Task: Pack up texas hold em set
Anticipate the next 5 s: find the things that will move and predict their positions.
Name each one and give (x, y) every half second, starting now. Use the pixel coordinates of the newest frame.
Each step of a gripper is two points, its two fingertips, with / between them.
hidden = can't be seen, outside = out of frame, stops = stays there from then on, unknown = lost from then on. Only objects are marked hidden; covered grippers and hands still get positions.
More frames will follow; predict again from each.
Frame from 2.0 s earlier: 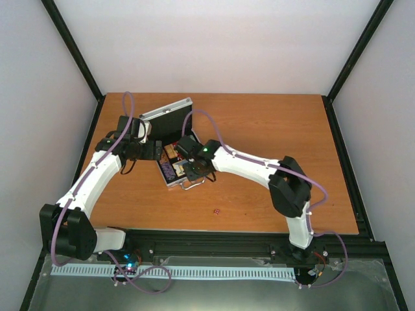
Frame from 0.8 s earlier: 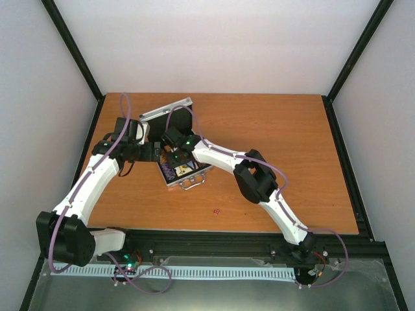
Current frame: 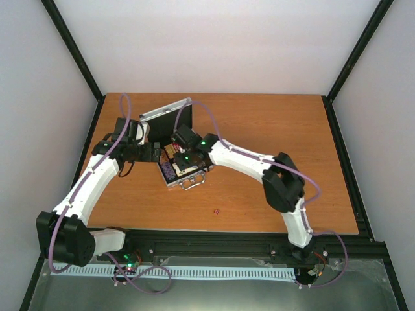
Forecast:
red die: (217, 211) hidden hidden hidden hidden hidden hidden hidden hidden (177, 159) hidden
robot's right gripper: (177, 164)/(187, 159) (209, 211)/(218, 205) (214, 217)/(223, 211) (213, 213)/(217, 210) (196, 187)/(200, 185) (178, 153)/(182, 152) (174, 157)/(178, 156) (176, 160)/(180, 159) (175, 159)/(182, 156) (171, 150)/(178, 148) (173, 160)/(179, 158)

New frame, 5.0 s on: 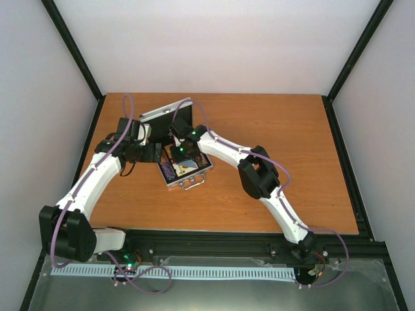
aluminium poker case: (176, 144) (176, 144) (176, 144) (176, 144) (177, 146) (179, 148) (182, 157) stops
robot's left gripper: (138, 152)/(162, 153) (138, 154)/(161, 154) (141, 147)/(164, 148) (137, 103)/(161, 100) (147, 98)/(167, 90) (162, 112)/(174, 104) (166, 134)/(179, 126) (175, 155)/(187, 144) (180, 155)/(192, 144) stops
robot's right gripper: (174, 160)/(180, 158) (175, 158)/(182, 156) (181, 159)/(202, 152) (202, 155)/(225, 149) (215, 149)/(238, 144) (225, 158)/(249, 153) (227, 182)/(248, 178) (204, 182)/(220, 178) (189, 188)/(203, 184) (179, 184)/(194, 180) (176, 182)/(191, 179)

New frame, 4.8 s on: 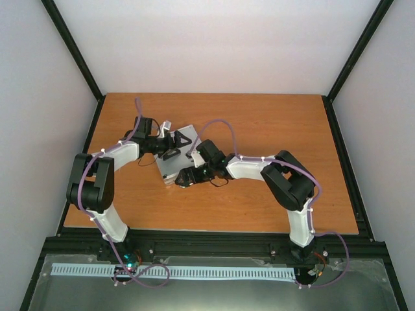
aluminium poker case: (181, 155) (179, 155) (174, 152) (171, 156) (169, 167) stops
robot's left gripper: (180, 153)/(191, 143) (180, 151)/(191, 142) (180, 149)/(191, 141) (183, 148)/(192, 140) (185, 150)/(194, 141) (184, 147)/(193, 138) (177, 147)/(191, 137) (177, 148)/(190, 139) (178, 147)/(191, 138) stops
robot's right gripper: (176, 183)/(192, 179) (180, 177)/(191, 177) (181, 172)/(189, 173) (190, 175)/(190, 174) (189, 193)/(190, 201) (201, 172)/(199, 179) (214, 144)/(230, 138) (226, 163)/(246, 156) (197, 180)/(206, 173) (188, 177)/(197, 170) (182, 186)/(193, 178)

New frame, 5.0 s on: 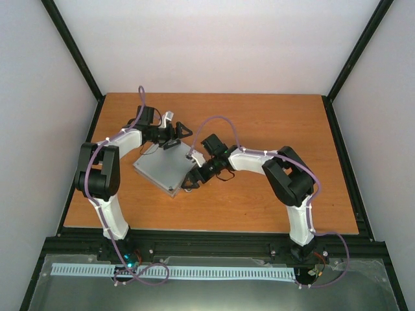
robot's right gripper: (182, 187)/(193, 179) (181, 186)/(193, 178) (182, 183)/(188, 177) (196, 177)/(194, 174) (197, 182)/(195, 185) (202, 173)/(200, 179) (210, 177)/(226, 171) (195, 178)/(210, 166) (187, 185)/(198, 175) (185, 186)/(196, 176) (185, 185)/(195, 177)

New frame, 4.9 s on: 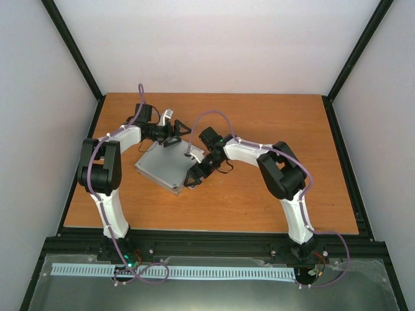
aluminium poker case: (171, 167) (171, 167) (171, 167) (170, 166) (169, 164) (169, 163) (165, 160) stops
robot's right gripper: (185, 186)/(194, 177) (188, 181)/(195, 176) (190, 181)/(199, 175) (187, 181)/(198, 175) (179, 184)/(193, 174) (179, 183)/(191, 173) (181, 181)/(186, 175) (184, 181)/(185, 177) (194, 182)/(191, 185) (198, 185)/(204, 179) (197, 179)/(197, 179)

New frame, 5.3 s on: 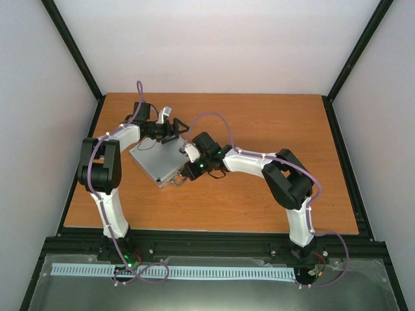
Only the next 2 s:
robot's left gripper: (178, 140)/(189, 133) (178, 140)/(189, 133) (178, 138)/(189, 132) (175, 133)/(188, 126) (149, 109)/(170, 103)
robot's right gripper: (182, 174)/(182, 174) (180, 178)/(181, 178) (179, 175)/(179, 175) (185, 165)/(197, 158) (214, 141)/(237, 134)

